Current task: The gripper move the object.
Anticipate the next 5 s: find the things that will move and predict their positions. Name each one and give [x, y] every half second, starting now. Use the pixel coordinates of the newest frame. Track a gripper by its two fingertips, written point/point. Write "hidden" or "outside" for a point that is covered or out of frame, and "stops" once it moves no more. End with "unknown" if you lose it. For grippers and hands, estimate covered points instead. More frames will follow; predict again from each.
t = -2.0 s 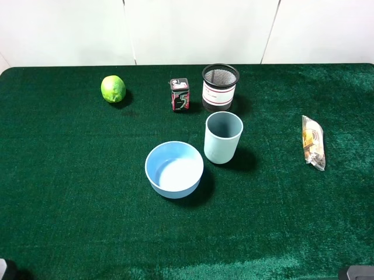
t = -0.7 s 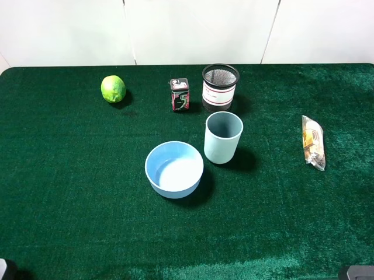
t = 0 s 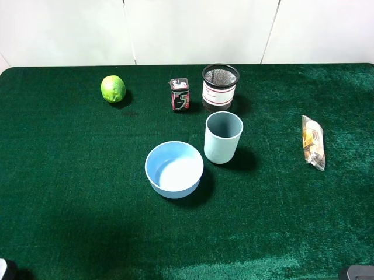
green lime: [113, 89] [113, 89] [113, 89] [113, 89] [113, 89] [113, 89] [113, 89] [113, 89] [115, 89] [115, 88] [110, 82]
black robot gripper: outside [0, 60]/[22, 65] [28, 59]/[78, 65] [50, 68]/[96, 72] [72, 78]/[113, 80] [93, 87]/[131, 88] [98, 95]/[134, 93] [101, 99]/[133, 96] [105, 100]/[129, 96] [104, 99]/[128, 95] [98, 92]/[124, 90]

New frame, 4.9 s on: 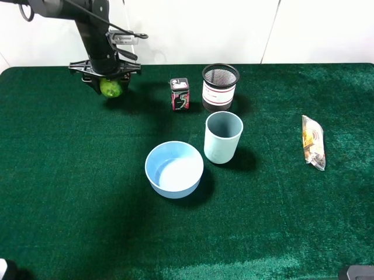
green lime: [111, 84] [104, 70] [104, 60] [101, 51] [90, 66] [98, 99] [106, 126] [109, 139] [111, 144] [113, 153] [114, 158]
black robot gripper: [99, 94]/[125, 92] [91, 81]/[120, 82] [90, 72]/[121, 74] [86, 63]/[121, 68] [74, 77]/[112, 83] [83, 108]/[119, 116] [91, 135]/[124, 143] [95, 147]/[126, 155] [97, 151]/[127, 158] [99, 159]/[128, 165] [100, 163]/[129, 168]

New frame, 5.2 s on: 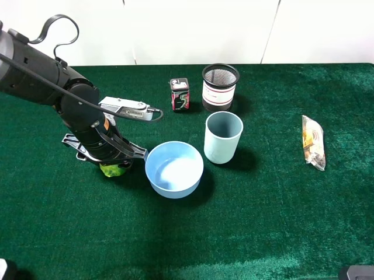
black robot gripper: [100, 164]/[129, 169] [96, 166]/[133, 171] [91, 162]/[132, 168] [75, 153]/[122, 161] [41, 141]/[95, 152] [0, 128]/[61, 141] outside outside outside outside outside

